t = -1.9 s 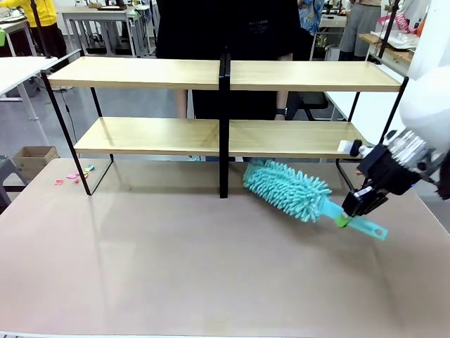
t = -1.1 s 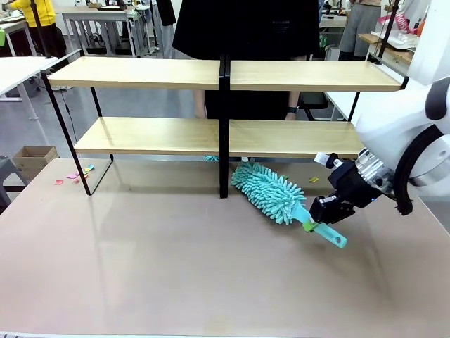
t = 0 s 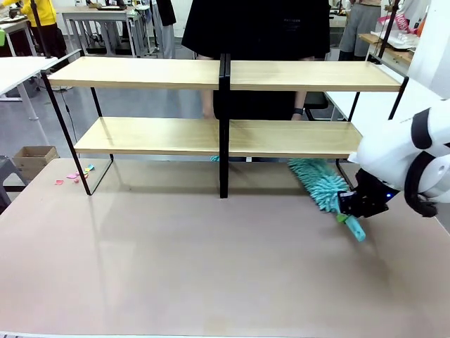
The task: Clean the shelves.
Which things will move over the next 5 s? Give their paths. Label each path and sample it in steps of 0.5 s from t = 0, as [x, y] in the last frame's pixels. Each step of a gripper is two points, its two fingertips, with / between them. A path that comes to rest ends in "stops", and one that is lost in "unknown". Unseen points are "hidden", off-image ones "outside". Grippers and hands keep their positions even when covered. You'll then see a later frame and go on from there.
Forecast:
turquoise microfiber duster: [323, 189] [346, 180] [353, 198] [360, 217] [367, 236] [400, 193] [428, 142] [435, 125] [434, 125] [427, 130] [420, 134]
right gripper: [339, 220]/[347, 215] [352, 201]/[360, 197] outside outside outside outside outside outside outside outside outside

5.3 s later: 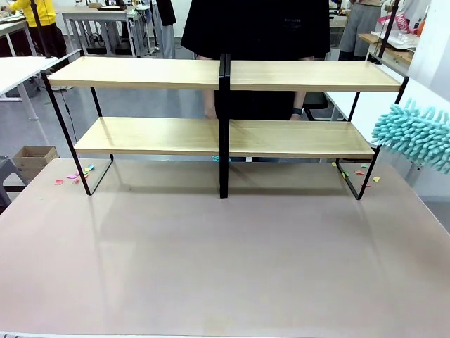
turquoise microfiber duster: [416, 136] [416, 136] [402, 158] [383, 195] [366, 232] [357, 250] [356, 254] [354, 259] stops
left gripper: outside outside [31, 159]/[21, 172] [53, 171]/[45, 187] [90, 190]/[84, 213] [97, 187]/[96, 214] [85, 169]/[90, 198] [72, 152]/[85, 182] [48, 131]/[69, 164] [16, 108]/[47, 145] [12, 105]/[43, 143]
right gripper: outside outside outside outside [438, 254]/[439, 241] outside outside outside outside [449, 141]/[411, 168] [449, 139]/[413, 166]

